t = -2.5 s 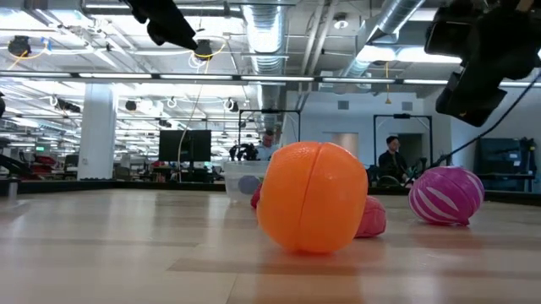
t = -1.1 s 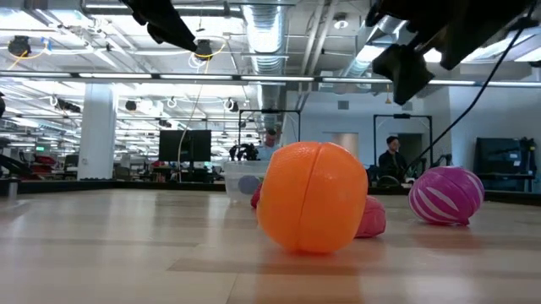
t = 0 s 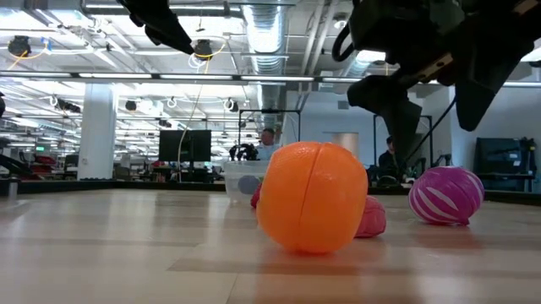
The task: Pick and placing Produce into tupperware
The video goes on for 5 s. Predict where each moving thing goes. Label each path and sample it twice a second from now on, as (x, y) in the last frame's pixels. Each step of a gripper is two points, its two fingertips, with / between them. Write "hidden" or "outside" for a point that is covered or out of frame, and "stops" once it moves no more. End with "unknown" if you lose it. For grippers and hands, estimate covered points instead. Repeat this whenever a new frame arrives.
purple striped toy onion: (446, 196) (446, 196) (446, 196) (460, 197) (462, 197) (460, 197) (455, 197) (451, 196) (447, 196) (442, 189) (412, 153)
robot's right gripper: (465, 128)/(399, 154) (464, 140)/(399, 162) (466, 156)/(400, 176) (489, 185)/(420, 205) (486, 187)/(420, 205) (484, 189)/(420, 205) (481, 195)/(420, 208) (475, 198)/(422, 208) (474, 198)/(424, 208) (476, 199)/(427, 208) (434, 156)/(401, 173)

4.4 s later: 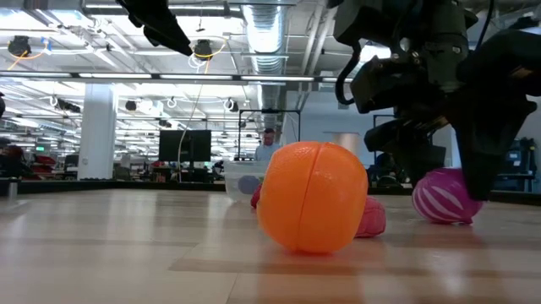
purple striped toy onion: (448, 196) (418, 160) (377, 128) (332, 113) (317, 139) (308, 143) (305, 145) hidden hidden hidden hidden
robot's left gripper: (192, 54)/(189, 46) (192, 54)/(189, 46) (192, 54)/(189, 46) (195, 51)/(192, 42) (196, 50)/(194, 42) (197, 50)/(195, 42) (197, 51)/(196, 44) (197, 51)/(196, 44) (197, 51)/(196, 43) (207, 45)/(206, 38) (218, 65)/(217, 60)
robot's right gripper: (475, 199)/(426, 208) (449, 171)/(411, 186) (377, 105)/(365, 125) (331, 112)/(332, 123) (309, 134)/(312, 142) (303, 142)/(306, 149) (306, 154)/(309, 159) (304, 154)/(307, 160) (301, 133)/(303, 144) (358, 71)/(355, 92) (429, 17)/(431, 64)

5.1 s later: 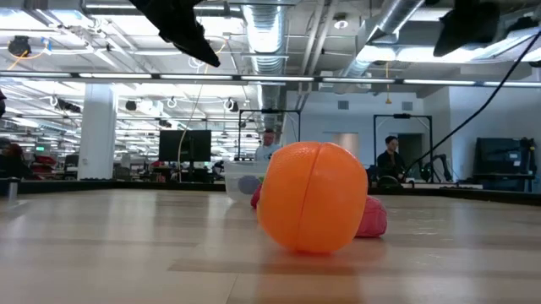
purple toy grapes: hidden hidden hidden hidden hidden (534, 200) (529, 200) (525, 200) stops
robot's right gripper: (428, 5)/(437, 58) (468, 12)/(539, 78) outside outside outside outside outside outside (539, 185)/outside outside (503, 185)/outside

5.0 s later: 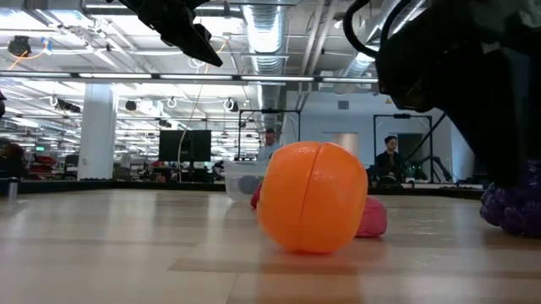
purple toy grapes: (522, 200) (523, 200) (525, 201) (525, 202) (523, 202) (523, 202) (517, 177) (428, 127) (363, 127) (331, 133) (312, 128)
robot's right gripper: (503, 185)/outside (502, 191)/outside (518, 204)/outside (530, 203)/outside (529, 202)/outside (531, 201)/outside (524, 177)/outside (415, 124)/(445, 129) (352, 128)/(375, 130) (330, 136)/(349, 138) (310, 122)/(328, 126)

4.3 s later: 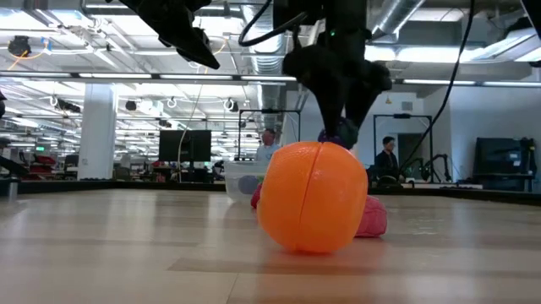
purple toy grapes: (338, 135) (320, 130) (301, 125) (282, 120) (291, 134) (293, 139) (291, 139) hidden hidden hidden hidden
robot's left gripper: (218, 67)/(212, 60) (217, 68)/(212, 60) (217, 68)/(212, 60) (217, 68)/(212, 60) (217, 68)/(212, 60) (217, 69)/(213, 62) (217, 69)/(213, 62) (209, 77)/(204, 71) (178, 73)/(173, 66) (161, 63)/(157, 55) (159, 64)/(155, 56)
robot's right gripper: (332, 134)/(352, 136) (320, 127)/(338, 130) (296, 119)/(313, 125) (279, 115)/(297, 123) (286, 130)/(304, 136) (284, 134)/(303, 141) (284, 136)/(303, 142) (296, 148)/(314, 152) (294, 149)/(313, 153) (290, 147)/(311, 154) (286, 130)/(312, 140)

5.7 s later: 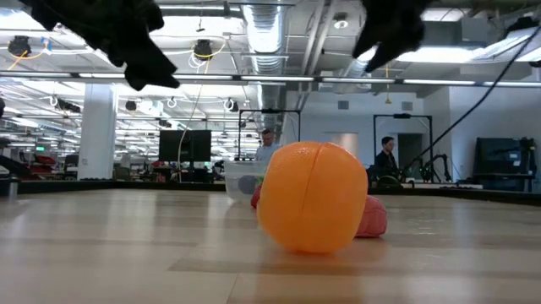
small red toy fruit: (266, 198) (266, 198) (266, 198) (266, 198) (266, 198) (266, 198) hidden hidden hidden hidden (271, 136)
clear plastic tupperware: (276, 182) (276, 182) (276, 182) (276, 182) (276, 182) (278, 182) hidden hidden hidden (292, 182) (292, 182)
robot's left gripper: (178, 84)/(175, 71) (201, 114)/(200, 100) (215, 161)/(212, 153) (238, 194)/(242, 194) (242, 191)/(250, 190) (251, 185)/(258, 183) (281, 205)/(291, 204) (282, 205)/(289, 205) (283, 203)/(290, 202) (285, 149)/(291, 145) (277, 142)/(282, 141)
robot's right gripper: (354, 57)/(366, 71) (417, 41)/(422, 68) (436, 37)/(435, 67) (442, 31)/(439, 64) (444, 28)/(440, 61) (444, 28)/(440, 61) (441, 28)/(439, 60) (442, 30)/(439, 61) (442, 31)/(439, 60) stops

